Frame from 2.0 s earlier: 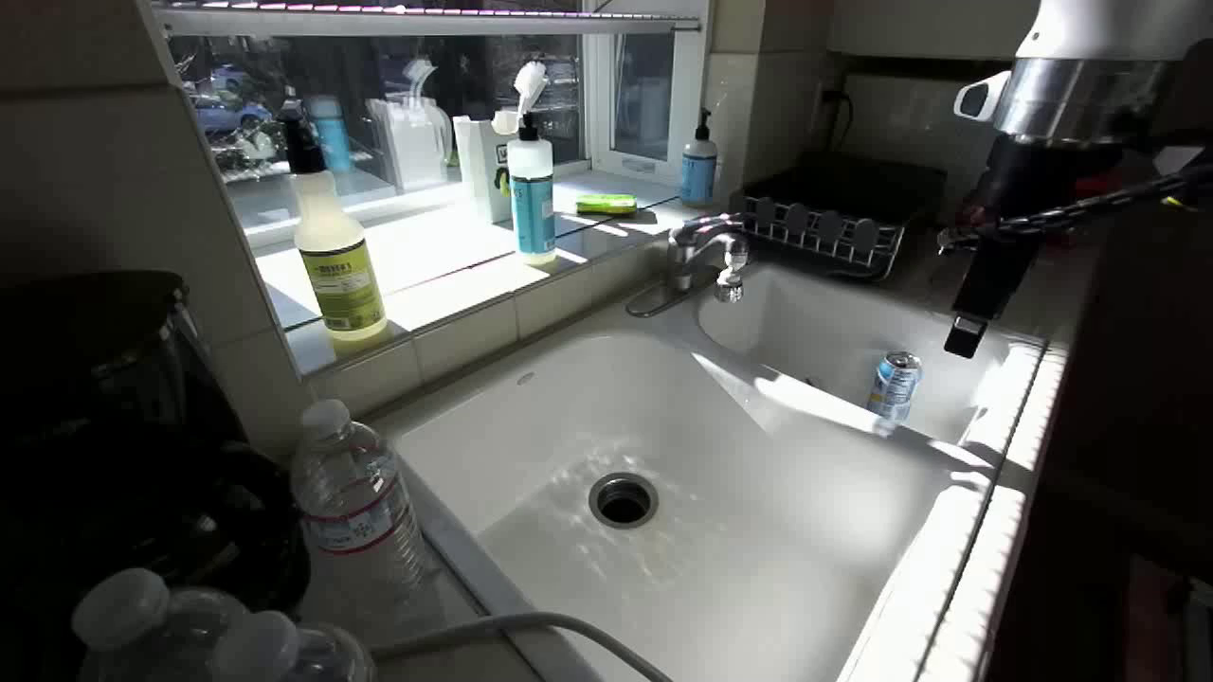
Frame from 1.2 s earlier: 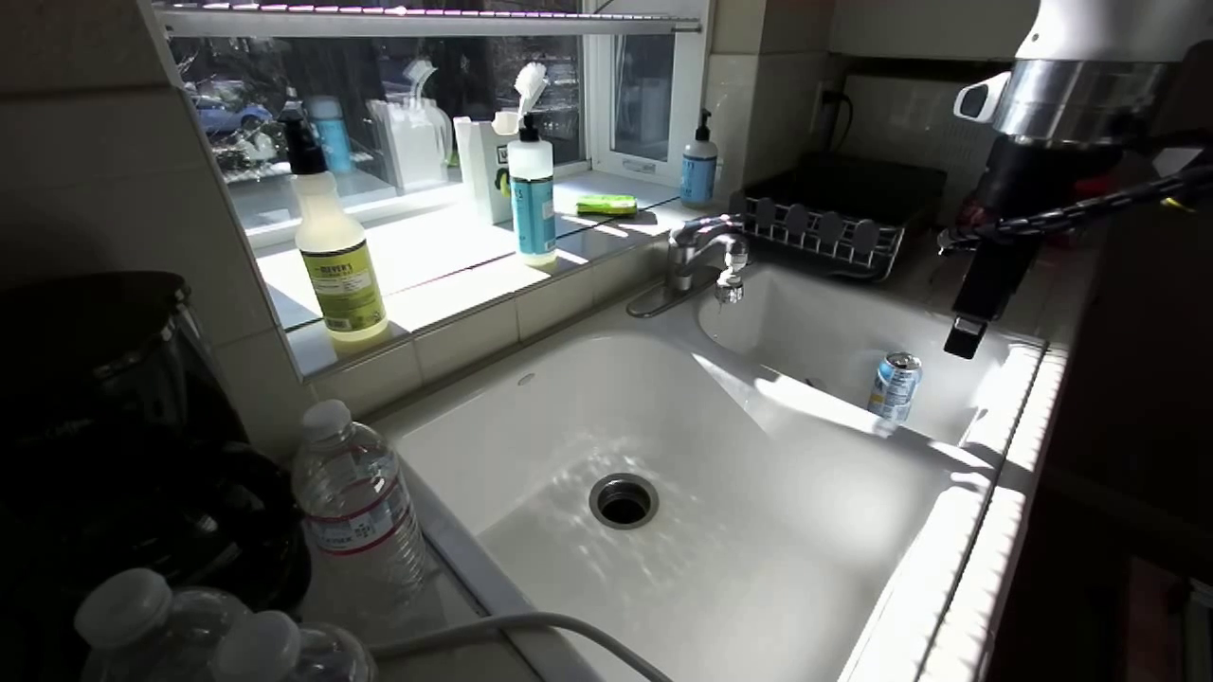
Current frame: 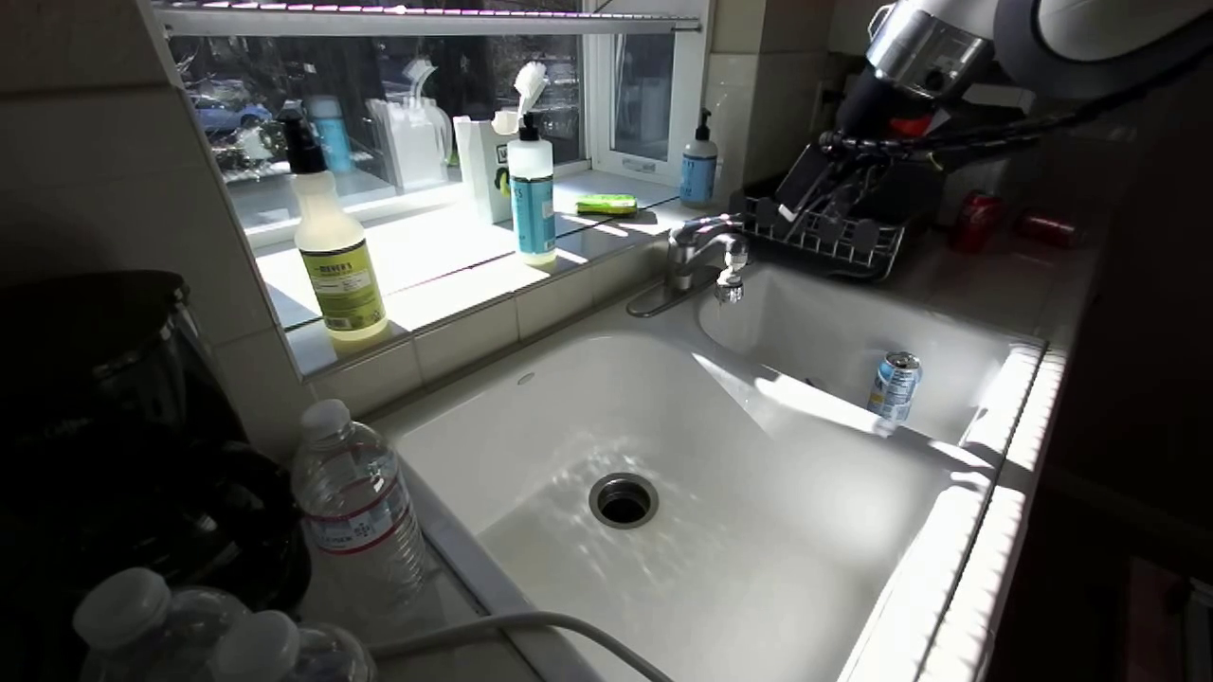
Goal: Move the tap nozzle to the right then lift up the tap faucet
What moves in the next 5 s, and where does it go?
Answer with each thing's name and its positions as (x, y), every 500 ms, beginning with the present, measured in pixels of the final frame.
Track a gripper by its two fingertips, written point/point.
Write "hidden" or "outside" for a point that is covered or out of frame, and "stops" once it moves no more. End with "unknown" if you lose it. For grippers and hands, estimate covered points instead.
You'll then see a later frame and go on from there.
chrome tap spout with nozzle: (722, 261) (722, 261) (722, 261) (722, 261) (722, 261) (722, 261) (722, 261) (723, 261) (725, 261) (735, 260) (750, 256)
black robot gripper: (783, 218)/(813, 224) (759, 210)/(789, 217) (739, 201)/(770, 210) (716, 212)/(748, 219) (706, 223)/(735, 227) (712, 233)/(734, 231) (718, 238)/(734, 235) (723, 241)/(735, 238) (727, 244)/(738, 240) (738, 247)/(750, 242) (761, 247)/(772, 241)

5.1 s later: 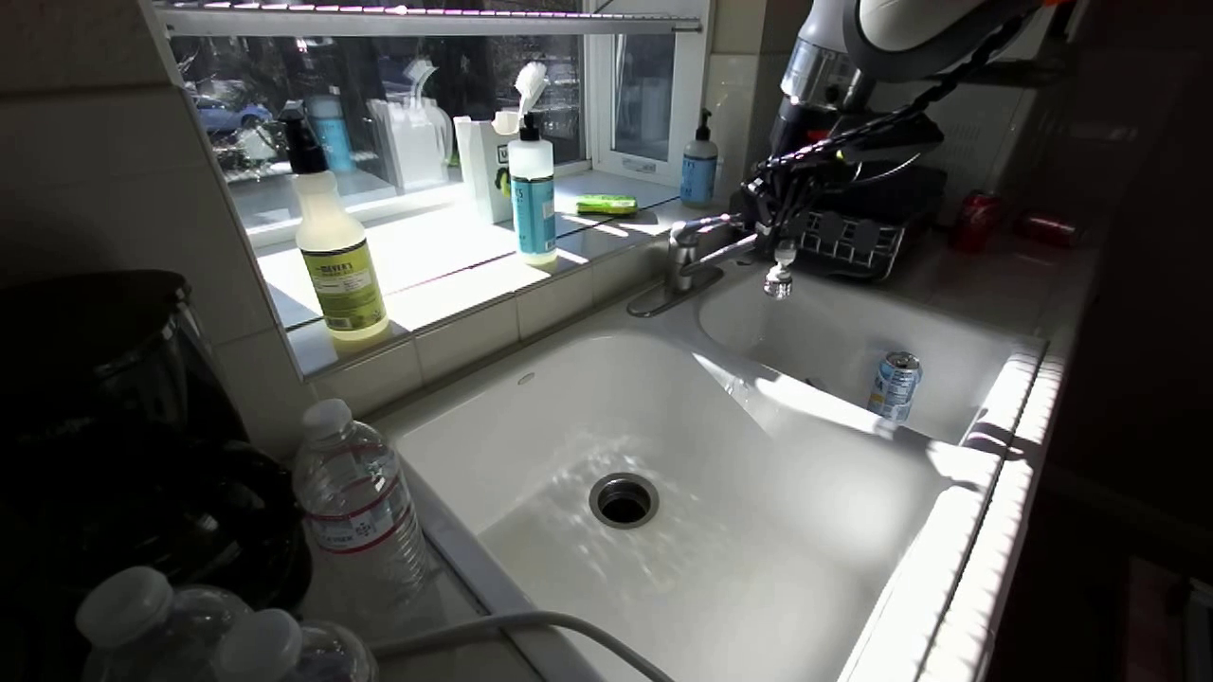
chrome tap spout with nozzle: (752, 256) (765, 250) (772, 246) (777, 242) stops
black robot gripper: (764, 246)/(775, 241) (789, 239)/(798, 234) (806, 233)/(816, 227) (822, 227)/(831, 222) (830, 223)/(844, 217) (828, 209)/(854, 205) (816, 175)/(859, 176) (788, 160)/(837, 180) (755, 164)/(803, 202) (738, 173)/(782, 217) (726, 179)/(769, 224)

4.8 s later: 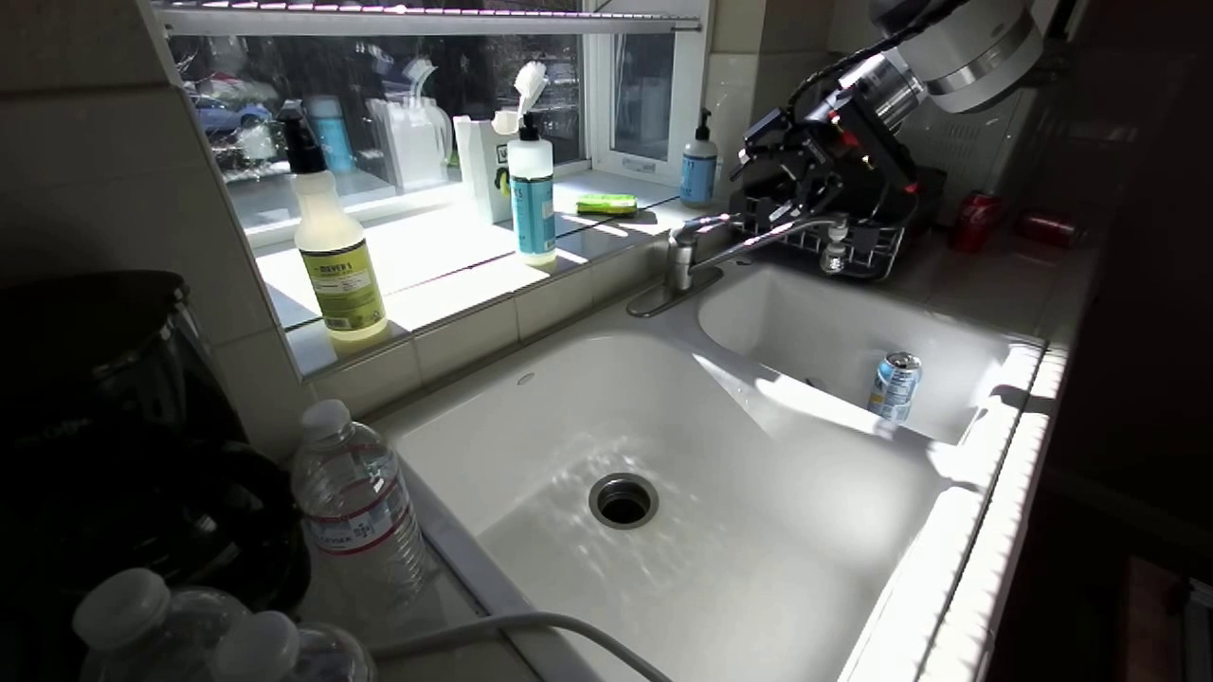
black robot gripper: (732, 176)/(775, 222) (717, 183)/(759, 227) (713, 163)/(763, 207) (711, 152)/(765, 196) (711, 165)/(764, 205) (711, 177)/(762, 214) (715, 189)/(764, 225) (707, 190)/(752, 229) (698, 186)/(742, 227) (691, 181)/(735, 225) (687, 176)/(730, 220)

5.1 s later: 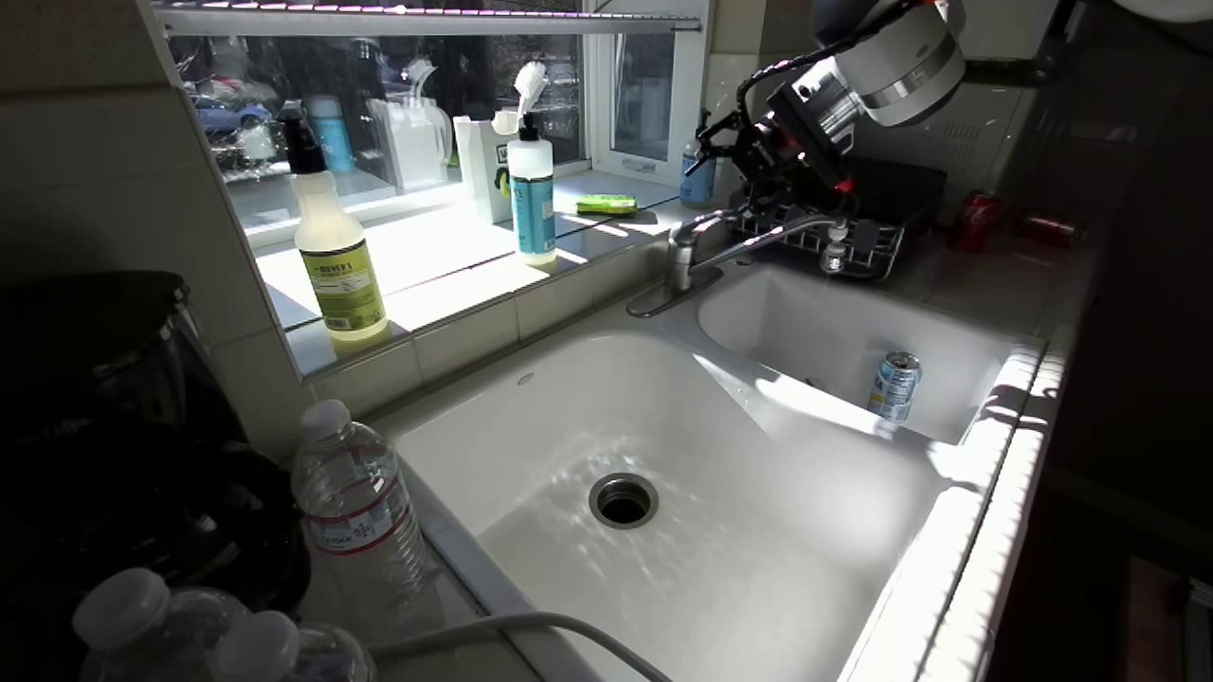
black robot gripper: (686, 174)/(730, 218) (683, 171)/(727, 210) (680, 165)/(726, 203) (680, 165)/(726, 202) (680, 161)/(726, 199) (680, 159)/(726, 197) (679, 152)/(724, 191) (679, 126)/(724, 168) (679, 100)/(724, 145) (696, 84)/(747, 119) (736, 102)/(788, 116)

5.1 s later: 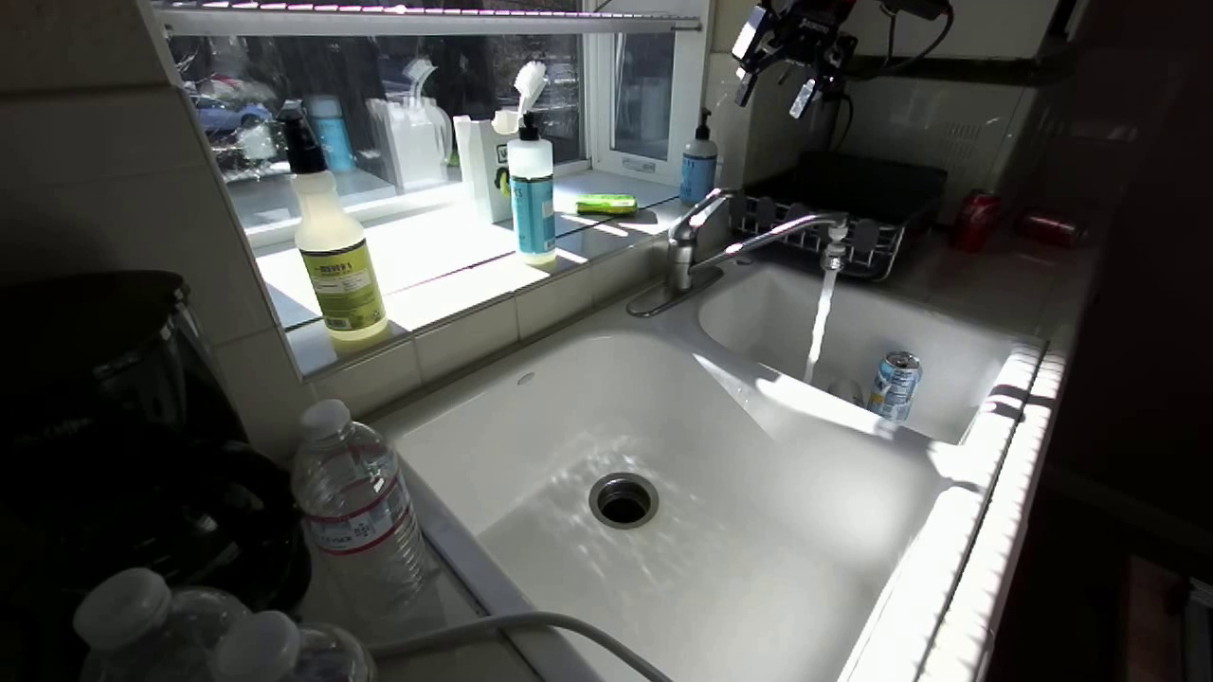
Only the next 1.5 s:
black robot gripper: (741, 104)/(794, 116) (780, 102)/(824, 101) (811, 111)/(846, 117) (851, 142)/(901, 139)

